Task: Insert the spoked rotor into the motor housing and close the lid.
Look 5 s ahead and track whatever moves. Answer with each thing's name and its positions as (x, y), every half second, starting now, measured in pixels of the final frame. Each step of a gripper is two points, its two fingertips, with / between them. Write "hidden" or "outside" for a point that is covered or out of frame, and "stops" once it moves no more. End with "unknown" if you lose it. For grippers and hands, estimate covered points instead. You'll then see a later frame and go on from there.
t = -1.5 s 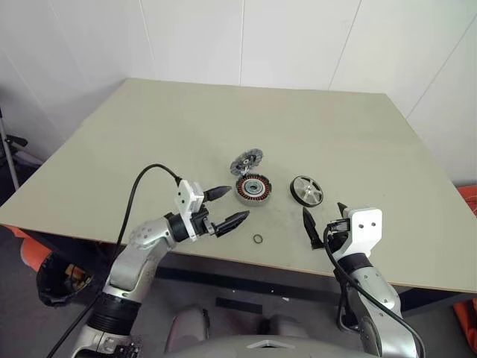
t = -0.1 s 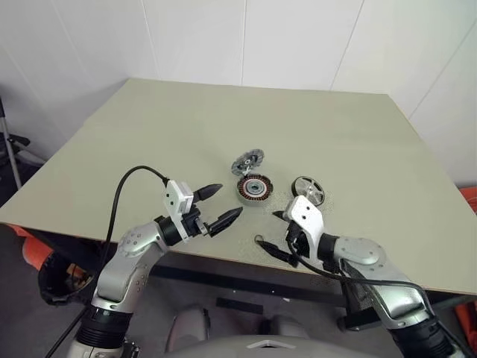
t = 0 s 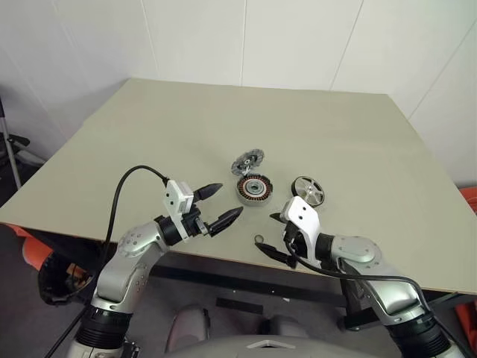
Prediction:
small dark metal ring: (258, 239) (258, 239) (258, 239) (260, 213) (253, 189) hidden hidden hidden hidden (253, 186) (253, 186)
right gripper: (255, 243)/(270, 216) (252, 242)/(261, 224) (250, 242)/(253, 233) (254, 216)/(257, 208) (247, 192)/(250, 186) (247, 192)/(250, 186) (246, 188)/(248, 183) (245, 184)/(247, 179) (244, 181)/(247, 177) stops

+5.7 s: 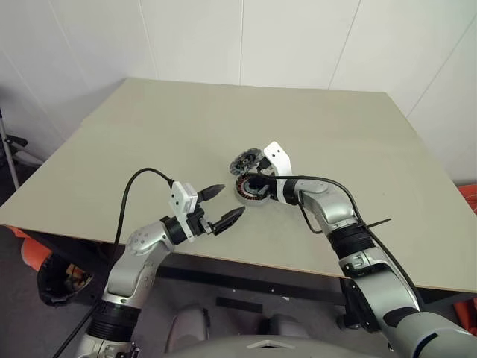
spoked rotor: (306, 191) (306, 191) (306, 191) (306, 191) (306, 191) (306, 191) (306, 191) (303, 189) (300, 188) (294, 186) (284, 182)
right gripper: (247, 181)/(249, 178) (274, 180)/(281, 177) (311, 183)/(332, 179) (308, 180)/(311, 181) (316, 175)/(318, 183) (310, 182)/(314, 189) (305, 183)/(309, 190) (305, 185)/(309, 191) (305, 187)/(308, 191) (302, 188)/(304, 191) (294, 185)/(295, 189)

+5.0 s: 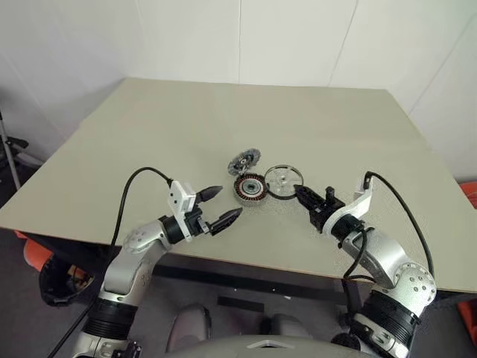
spoked rotor: (284, 182) (268, 184) (257, 185) (252, 184) stops
right gripper: (294, 185)/(295, 189) (278, 186)/(279, 189) (267, 186)/(268, 189) (260, 181)/(263, 188) (259, 173)/(266, 189) (271, 173)/(278, 187) (259, 185)/(261, 185) (252, 193)/(253, 177) (248, 195)/(253, 176) (241, 200)/(252, 173) (242, 205)/(254, 174)

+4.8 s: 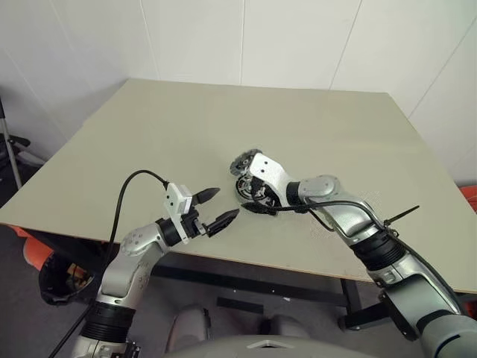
spoked rotor: (253, 187) (252, 187) (252, 187) (252, 187) (265, 196) (278, 205) (277, 206) (267, 204) stops
round motor housing: (253, 190) (253, 190) (252, 190) (252, 190) (265, 200) (278, 210) (277, 210) (267, 207) (269, 210) stops
grey motor lid: (246, 162) (246, 164) (246, 166) (244, 163) (263, 173) (282, 183) (283, 183) (272, 180) (277, 183) stops
right gripper: (241, 205)/(254, 173) (244, 204)/(254, 175) (248, 202)/(254, 176) (251, 201)/(253, 177) (259, 209)/(267, 184) (267, 217)/(280, 191) (257, 210)/(269, 190) (230, 192)/(236, 189) (262, 224)/(274, 195) (269, 224)/(277, 196) (277, 225)/(281, 197)

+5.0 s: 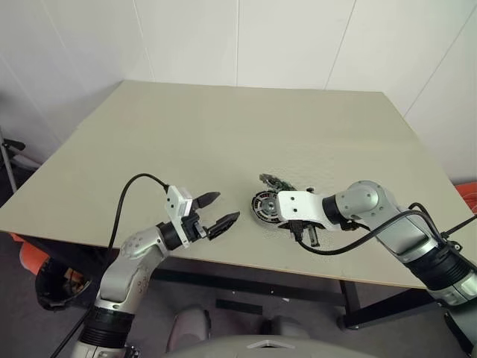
spoked rotor: (270, 207) (270, 205) (270, 204) (271, 203) (271, 206) (267, 207) (259, 213) stops
round motor housing: (270, 210) (270, 209) (270, 207) (270, 207) (270, 211) (267, 211) (259, 216) stops
grey motor lid: (278, 184) (280, 184) (282, 184) (285, 183) (283, 189) (279, 190) hidden (274, 194) (276, 195) (275, 195) (272, 197)
right gripper: (277, 225)/(281, 197) (276, 224)/(280, 196) (275, 223)/(279, 195) (272, 221)/(277, 193) (263, 221)/(272, 197) (255, 218)/(266, 199) (233, 215)/(243, 202) (203, 144)/(220, 137) (260, 149)/(264, 146) (281, 171)/(284, 168) (273, 190)/(276, 188)

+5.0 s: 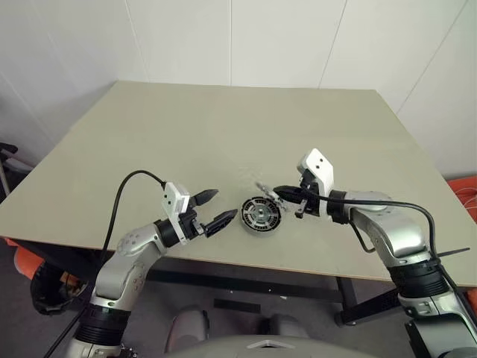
grey motor lid: (272, 197) (263, 209) (262, 214) stops
right gripper: (273, 190)/(276, 188) (262, 204)/(265, 201) (259, 213)/(262, 210) (258, 215)/(265, 198) (257, 220)/(266, 193) (258, 222)/(263, 196) (258, 225)/(260, 199) stops

